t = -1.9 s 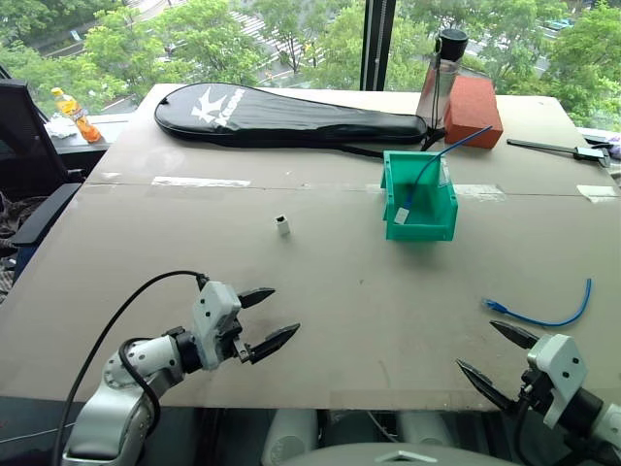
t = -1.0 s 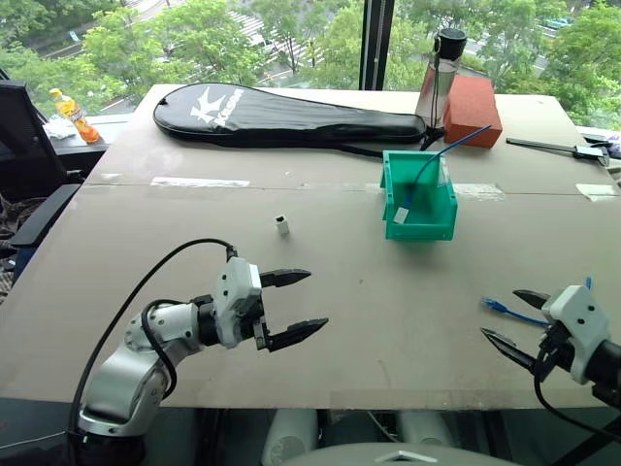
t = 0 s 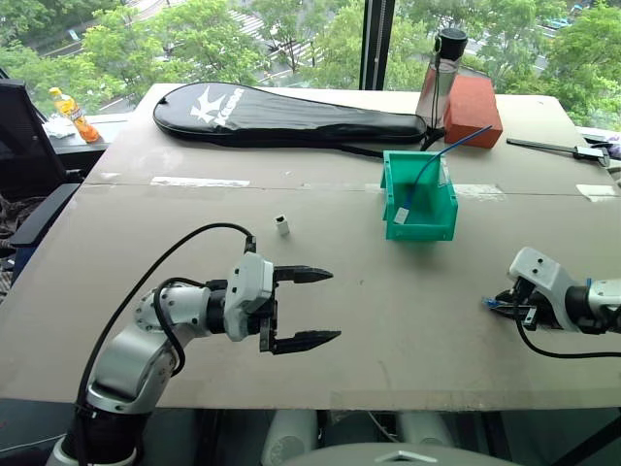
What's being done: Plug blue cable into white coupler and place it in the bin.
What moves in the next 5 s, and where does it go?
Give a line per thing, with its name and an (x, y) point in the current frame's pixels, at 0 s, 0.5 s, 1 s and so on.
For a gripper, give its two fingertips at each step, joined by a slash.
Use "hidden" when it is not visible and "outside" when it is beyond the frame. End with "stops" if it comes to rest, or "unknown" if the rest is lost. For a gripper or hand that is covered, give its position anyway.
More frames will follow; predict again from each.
blue network cable: (544, 321) (477, 277) (440, 273) (440, 273) (440, 273) (449, 266) (471, 250) (479, 239) (483, 230) (487, 220) (484, 218)
left gripper: (334, 276)/(342, 332) (319, 276)/(332, 328) (291, 275)/(304, 324) (325, 259)/(338, 303) (367, 254)/(378, 293) (400, 258)/(405, 278) (414, 249)/(415, 262) (417, 240)/(418, 256) (416, 232)/(420, 253) (415, 223)/(421, 250) (349, 209)/(364, 240)
right gripper: (494, 297)/(489, 309) (432, 270)/(432, 282) (402, 275)/(402, 285) (434, 266)/(418, 301) (478, 277)/(445, 318) (486, 292)/(449, 324) (452, 283)/(422, 293) (440, 266)/(419, 272) (433, 248)/(420, 254) (426, 229)/(422, 236) (422, 230)/(420, 237)

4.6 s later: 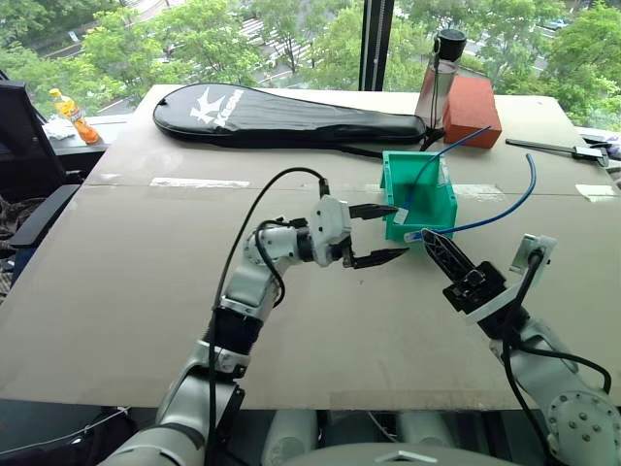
blue network cable: (487, 218) (483, 218) (478, 218) (467, 207) (450, 197) (434, 187) (410, 197) (391, 208) (384, 212) (382, 187) (383, 110)
white coupler: (282, 225) (282, 225) (282, 225) (318, 238) (362, 255) (407, 271) (404, 272) (404, 274) (403, 276) (405, 263) (417, 203)
left gripper: (399, 209)/(409, 249) (337, 209)/(353, 237) (276, 210)/(296, 226) (315, 225)/(331, 240) (363, 246)/(373, 260) (410, 266)/(414, 279) (408, 268)/(412, 281) (408, 270)/(412, 283) (408, 271)/(411, 284) (411, 257)/(414, 267) (426, 189)/(428, 194)
right gripper: (425, 229)/(422, 236) (422, 231)/(419, 237) (418, 232)/(416, 239) (419, 237)/(417, 243) (421, 243)/(418, 250) (422, 249)/(420, 256) (413, 253)/(413, 261) (408, 261)/(409, 269) (405, 261)/(407, 272) (423, 253)/(413, 274) (492, 240)/(457, 274)

